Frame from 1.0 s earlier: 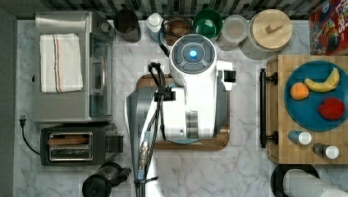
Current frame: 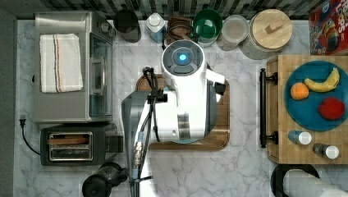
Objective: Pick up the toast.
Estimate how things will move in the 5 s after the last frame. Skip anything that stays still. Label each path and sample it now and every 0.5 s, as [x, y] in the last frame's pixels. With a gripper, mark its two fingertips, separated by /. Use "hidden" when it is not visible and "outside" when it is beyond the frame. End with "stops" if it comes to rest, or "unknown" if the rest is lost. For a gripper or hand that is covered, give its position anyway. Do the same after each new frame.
gripper: [185, 99]/[182, 95] [163, 103]/[161, 99] [129, 106]/[128, 101] [99, 125]/[96, 114] [83, 141]/[80, 115] [72, 146]/[73, 118] [71, 155]/[74, 128] [66, 149]/[70, 123] [60, 140]/[66, 119] [64, 139]/[66, 133] [67, 140]/[68, 135]

